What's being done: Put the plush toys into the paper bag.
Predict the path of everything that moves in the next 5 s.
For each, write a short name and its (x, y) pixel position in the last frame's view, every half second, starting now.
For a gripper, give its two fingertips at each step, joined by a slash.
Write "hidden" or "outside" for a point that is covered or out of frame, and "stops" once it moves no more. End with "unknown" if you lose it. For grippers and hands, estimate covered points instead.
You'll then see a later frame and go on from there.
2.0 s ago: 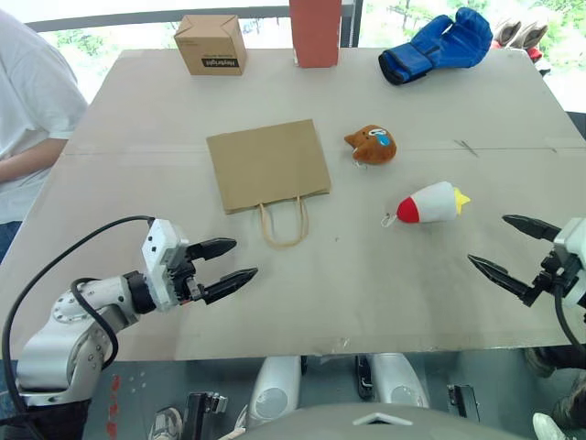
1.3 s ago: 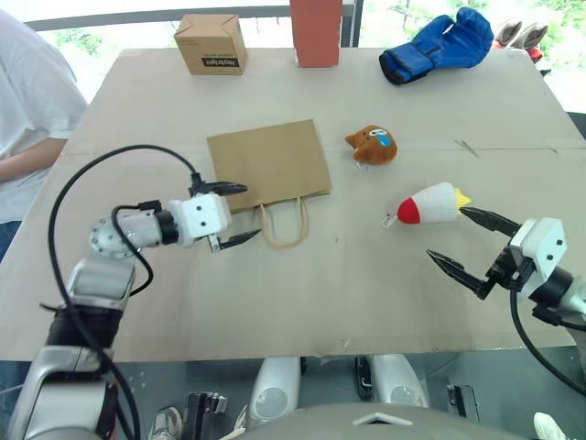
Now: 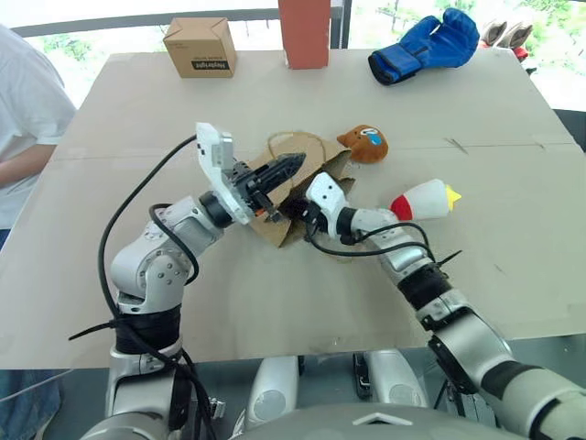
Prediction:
brown paper bag: (293, 186) (284, 181) (276, 175) (276, 169) (272, 164) (275, 165) (280, 168) (279, 178) (274, 205) (280, 226) (295, 211)
brown plush toy: (364, 145) (364, 145) (364, 145) (364, 145) (361, 145) (368, 126) (363, 99) (329, 129) (304, 185) (301, 208) (323, 208)
left gripper: (304, 153)/(307, 156) (282, 129)/(285, 132) (261, 104)/(264, 108) (266, 112)/(268, 115) (261, 114)/(264, 117) (259, 115)/(261, 118) (275, 115)/(278, 118) (297, 109)/(300, 113) (306, 120)/(309, 123) (319, 128)/(321, 131) (335, 111)/(337, 115)
right gripper: (280, 203)/(278, 208) (289, 194)/(286, 200) (298, 185)/(293, 192) (361, 132)/(346, 137) (369, 119)/(352, 131) (370, 116)/(359, 138) (376, 96)/(366, 113) (343, 128)/(335, 145) (310, 181)/(305, 193) (307, 199)/(303, 210) (330, 201)/(326, 212)

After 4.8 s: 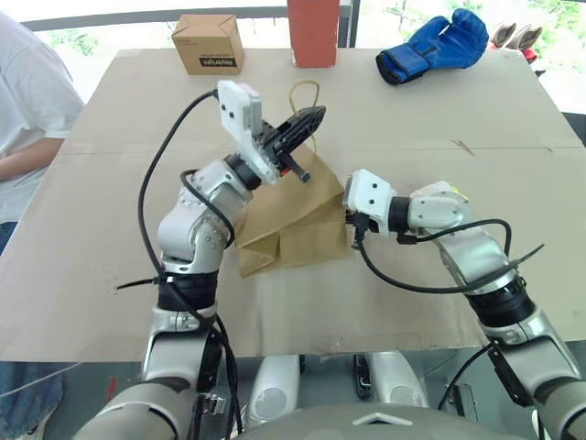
brown paper bag: (291, 214) (301, 205) (306, 199) (300, 195) (293, 190) (290, 188) (292, 189) (276, 203) (256, 203) stops
brown plush toy: (320, 211) (328, 205) (318, 201) (303, 200) (301, 200) (303, 198) (308, 197) (283, 204) (261, 207) stops
white and red plush toy with yellow star: (433, 202) (429, 200) (425, 199) (426, 201) (430, 202) (397, 192) (359, 179) (310, 193) (289, 206) (289, 210) (297, 208)
left gripper: (324, 105)/(326, 109) (352, 119)/(354, 123) (364, 134)/(367, 138) (336, 139)/(338, 143) (294, 137)/(297, 139) (302, 126)/(305, 129) (308, 118)/(311, 122) (320, 135)/(322, 138) (311, 153)/(312, 157) (290, 152)/(292, 156) (265, 135)/(267, 139)
right gripper: (327, 203)/(323, 214) (335, 198)/(331, 209) (323, 194)/(319, 208) (345, 190)/(333, 212) (408, 182)/(385, 216) (390, 182)/(375, 206) (350, 178)/(344, 193) (303, 191)/(300, 204) (281, 202)/(278, 215) (312, 192)/(299, 219) (350, 209)/(330, 230)

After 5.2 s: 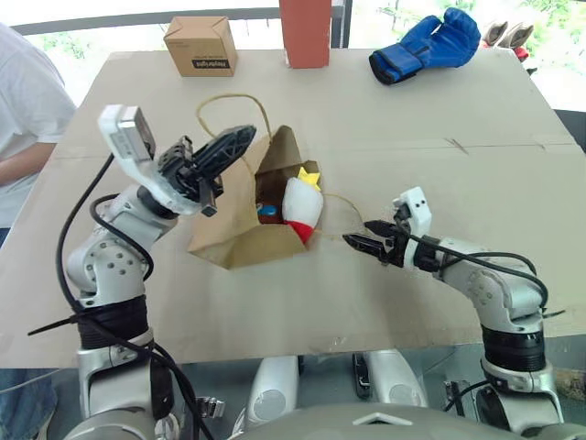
brown paper bag: (254, 203) (251, 204) (250, 204) (250, 203) (258, 199) (287, 185) (316, 171) (316, 163) (305, 155) (311, 148) (339, 157)
brown plush toy: (266, 210) (263, 211) (262, 211) (262, 211) (266, 205) (298, 190) (330, 175) (327, 167) (313, 157) (308, 150) hidden
white and red plush toy with yellow star: (302, 205) (299, 208) (299, 206) (298, 204) (299, 192) (310, 173) (321, 152) (316, 144) (305, 137) (303, 133) hidden
left gripper: (254, 126)/(256, 129) (253, 126)/(255, 131) (251, 128)/(254, 132) (250, 129)/(253, 134) (252, 127)/(255, 132) (248, 127)/(260, 137) (244, 126)/(266, 142) (258, 157)/(283, 172) (273, 171)/(305, 177) (289, 165)/(312, 171) (294, 158)/(302, 167)
right gripper: (363, 224)/(342, 236) (336, 229)/(331, 232) (340, 220)/(336, 222) (344, 210)/(341, 213) (351, 178)/(349, 181) (376, 170)/(367, 179) (401, 161)/(385, 178) (382, 175)/(371, 187) (331, 192)/(326, 199) (330, 210)/(327, 217) (385, 216)/(379, 224)

